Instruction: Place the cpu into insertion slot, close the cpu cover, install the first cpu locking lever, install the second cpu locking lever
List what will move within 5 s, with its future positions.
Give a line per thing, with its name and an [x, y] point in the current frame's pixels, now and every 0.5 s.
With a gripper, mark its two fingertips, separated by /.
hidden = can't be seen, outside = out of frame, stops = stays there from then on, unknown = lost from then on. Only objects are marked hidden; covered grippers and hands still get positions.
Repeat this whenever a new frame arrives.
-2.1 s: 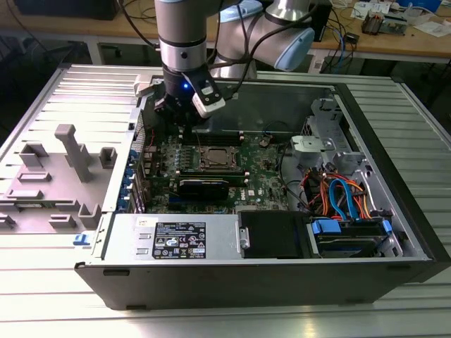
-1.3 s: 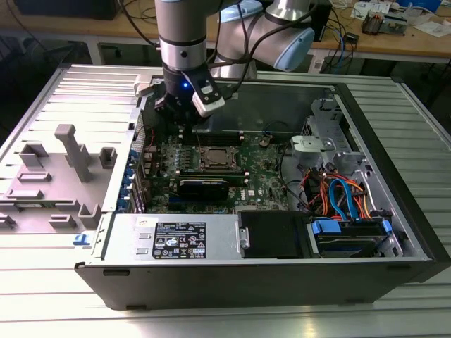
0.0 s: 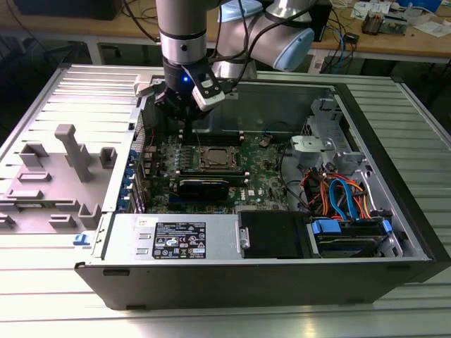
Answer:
metal cpu locking lever: [199, 140] [199, 140] [201, 140] [207, 140] [212, 140] stops
gripper: [189, 131]/[189, 131] [190, 130]/[190, 130] [192, 130]/[192, 130] [196, 130]/[196, 130] [203, 130]/[203, 130] [204, 131]/[203, 131] [204, 132]/[203, 132] [204, 132]/[203, 132] [204, 132]/[203, 132] [206, 134]/[206, 134] [207, 134]/[207, 134]

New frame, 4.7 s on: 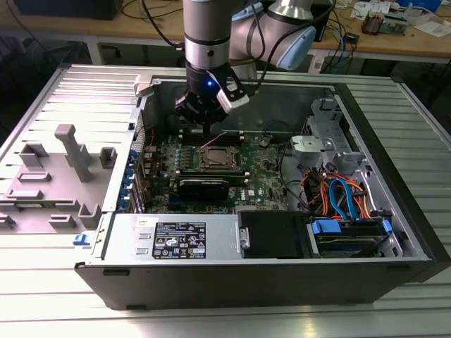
gripper: [206, 134]/[206, 134] [207, 134]/[207, 134] [209, 135]/[208, 135] [209, 134]/[209, 134] [211, 135]/[211, 135] [214, 136]/[214, 136] [216, 136]/[216, 136] [219, 137]/[218, 137] stops

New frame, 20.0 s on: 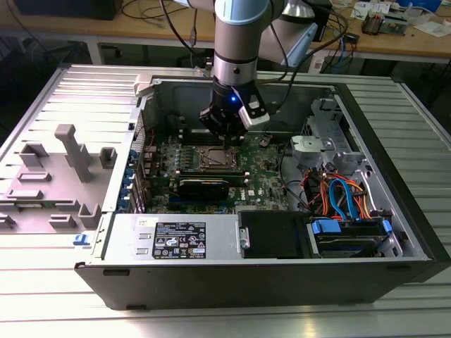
gripper: [227, 146]/[226, 146] [227, 149]/[227, 149] [227, 151]/[227, 151] [227, 151]/[227, 151] [227, 151]/[227, 151] [227, 150]/[227, 150] [227, 150]/[227, 150] [227, 150]/[227, 150] [227, 152]/[227, 152] stops

